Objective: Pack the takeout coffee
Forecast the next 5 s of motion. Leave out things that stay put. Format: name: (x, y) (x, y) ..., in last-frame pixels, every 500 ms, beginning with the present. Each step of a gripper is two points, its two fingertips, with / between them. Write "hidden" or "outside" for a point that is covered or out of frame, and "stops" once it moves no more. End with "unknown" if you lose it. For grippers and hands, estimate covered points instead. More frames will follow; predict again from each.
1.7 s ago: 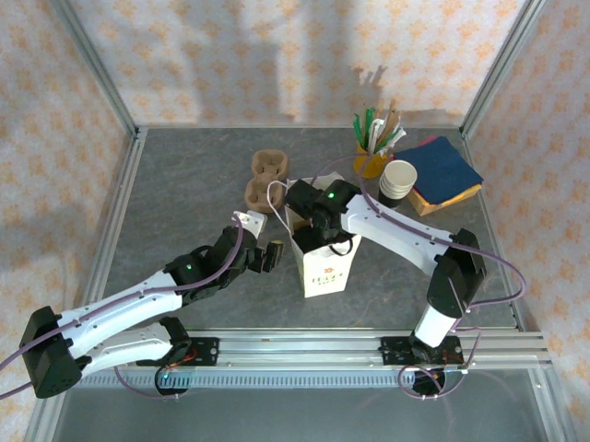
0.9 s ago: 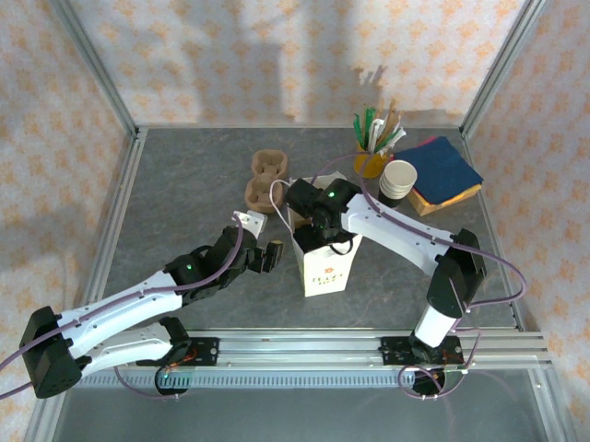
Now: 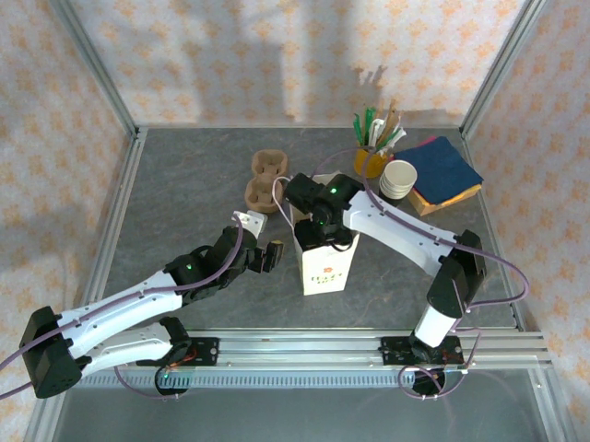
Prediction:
printed paper bag: (325, 234) (325, 234) (325, 234) (325, 234) (330, 218) (350, 215) (347, 235) (322, 245) (313, 244) stops
green coffee cup with black lid: hidden hidden (320, 250) (320, 250) (331, 237) hidden hidden (305, 234) stops
robot's left gripper: (247, 231)/(277, 242) (247, 231)/(277, 242) (247, 231)/(277, 242) (247, 231)/(276, 242) (245, 231)/(275, 242) (245, 231)/(275, 242) (242, 229)/(272, 239) (234, 227)/(265, 236) (229, 226)/(261, 234) (227, 220)/(261, 227) (242, 197)/(276, 202)
robot's right gripper: (306, 247)/(335, 242) (309, 243)/(329, 240) (307, 236)/(323, 234) (302, 220)/(322, 218) (302, 190)/(326, 191) (316, 162)/(340, 166) (301, 175)/(324, 179) (285, 190)/(305, 193) (268, 199)/(289, 201) (279, 171)/(302, 174) (360, 130)/(389, 139)

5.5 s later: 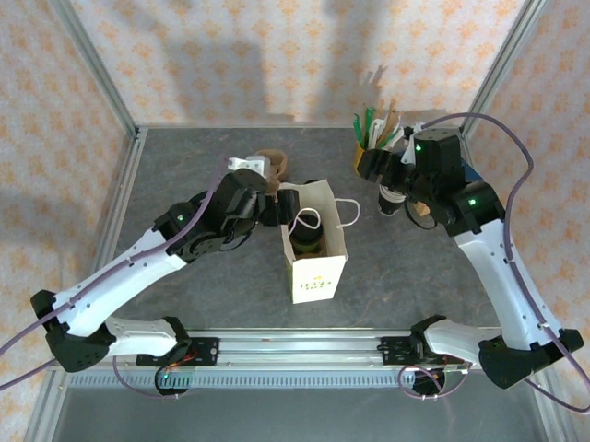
printed paper bag: (313, 242) (313, 242) (298, 241) stops
white wrapped straw: (385, 146) (385, 146) (385, 146) (385, 146) (385, 146) (385, 146) (385, 146) (384, 146) (384, 144) (393, 120) (377, 98)
robot's left gripper: (261, 196)/(292, 195) (271, 208)/(288, 206) (271, 204)/(277, 203) (266, 203)/(280, 201) (243, 187)/(261, 184) (239, 185)/(257, 182) stops
robot's right gripper: (363, 161)/(389, 170) (374, 162)/(397, 171) (375, 155)/(395, 165) (397, 141)/(417, 152) (399, 125)/(416, 134) (398, 129)/(410, 135) (398, 133)/(405, 137) (398, 136)/(400, 137) (400, 133)/(400, 133) (416, 98)/(416, 98) (404, 92)/(404, 92)

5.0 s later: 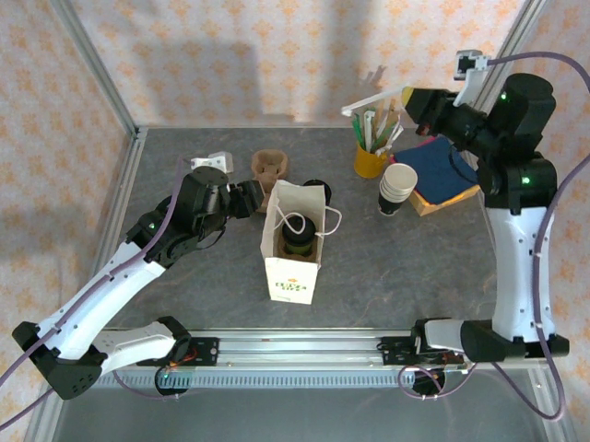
white wrapped straw: (377, 98) (344, 141) (312, 184) (279, 227) (278, 232) stops
navy blue napkin: (438, 169) (438, 169) (438, 169) (438, 169) (438, 169) (438, 169) (438, 169) (437, 169) (437, 169) (436, 168) (436, 155)
robot's left gripper: (239, 190)/(257, 186) (240, 190)/(258, 186) (241, 192)/(259, 189) (241, 193)/(259, 190) (241, 193)/(259, 190) (228, 191)/(251, 186) (194, 192)/(231, 184) (192, 192)/(230, 184) (194, 195)/(231, 187) stops
robot's right gripper: (405, 92)/(405, 92) (360, 143)/(360, 143) (322, 172)/(322, 172) (293, 185)/(304, 182) (333, 145)/(355, 146) (433, 135)/(457, 150) (434, 152)/(458, 169) (435, 154)/(457, 170) (432, 165)/(451, 178) (432, 164)/(442, 172) (431, 164)/(433, 166)

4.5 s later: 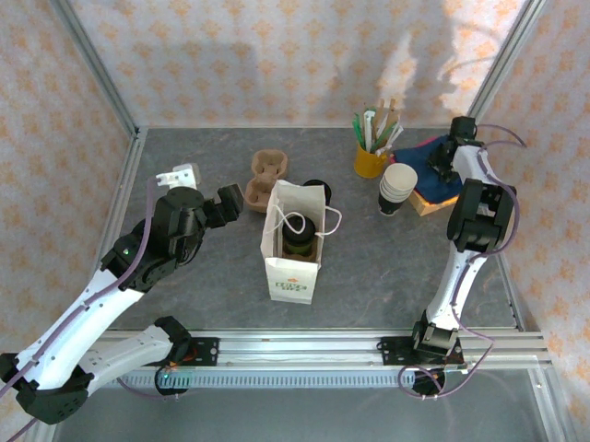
navy blue napkin: (436, 168) (436, 155) (442, 128) (406, 117) (326, 146) (281, 197) (280, 217) (286, 227) (294, 234) stops
robot's left gripper: (195, 196)/(232, 187) (194, 197)/(231, 188) (194, 197)/(231, 188) (212, 196)/(247, 191) (232, 199)/(264, 198) (205, 199)/(237, 193) (205, 202)/(239, 196) (206, 203)/(239, 197) (204, 203)/(237, 197) stops
robot's right gripper: (432, 164)/(442, 172) (432, 164)/(433, 166) (452, 123)/(452, 123) (418, 112)/(418, 112) (333, 141)/(333, 141) (279, 197)/(279, 198) (295, 216)/(295, 216) (297, 230)/(297, 230) (304, 235)/(304, 235) (297, 236)/(303, 235) (282, 218)/(295, 216)

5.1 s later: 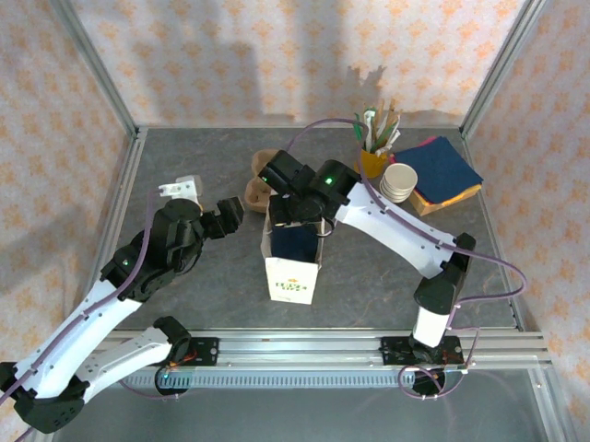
navy blue napkin: (438, 170) (438, 170) (438, 170) (438, 170) (438, 170) (438, 170) (438, 170) (436, 169) (435, 168) (449, 138) (443, 108)
robot's right gripper: (278, 218)/(291, 216) (274, 214)/(287, 213) (291, 171)/(304, 173) (411, 109)/(432, 122) (443, 139)/(464, 155) (431, 155)/(452, 169) (423, 172)/(443, 186) (428, 177)/(440, 186) (428, 174)/(432, 177) (450, 144)/(451, 144) (447, 124)/(447, 124)

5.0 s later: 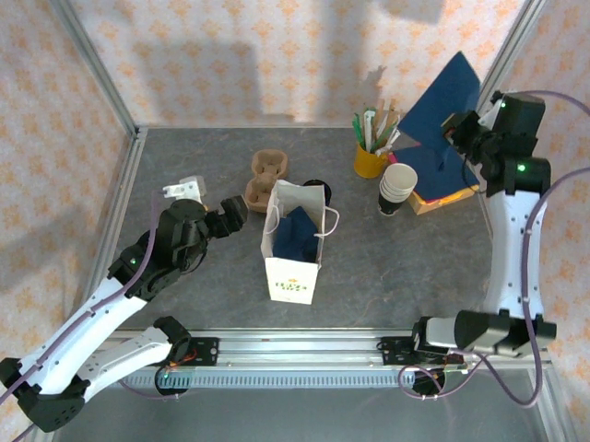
navy blue napkin: (443, 108) (390, 141) (337, 175) (284, 209) (289, 221) (295, 232) stops
robot's left gripper: (206, 207)/(238, 199) (222, 204)/(252, 197) (220, 204)/(249, 196) (218, 205)/(248, 197) (218, 207)/(248, 199) (218, 210)/(248, 202) (218, 210)/(248, 202) (216, 211)/(246, 202) (216, 211)/(246, 203) (215, 212)/(245, 203) (194, 194)/(229, 184)
robot's right gripper: (448, 124)/(448, 124) (352, 168)/(352, 168) (300, 196)/(300, 196) (297, 224)/(297, 224) (302, 241)/(302, 241) (299, 241)/(305, 241) (289, 221)/(301, 222) (287, 201)/(297, 203) (286, 212)/(295, 214) (283, 210)/(293, 211) (299, 155)/(317, 160)

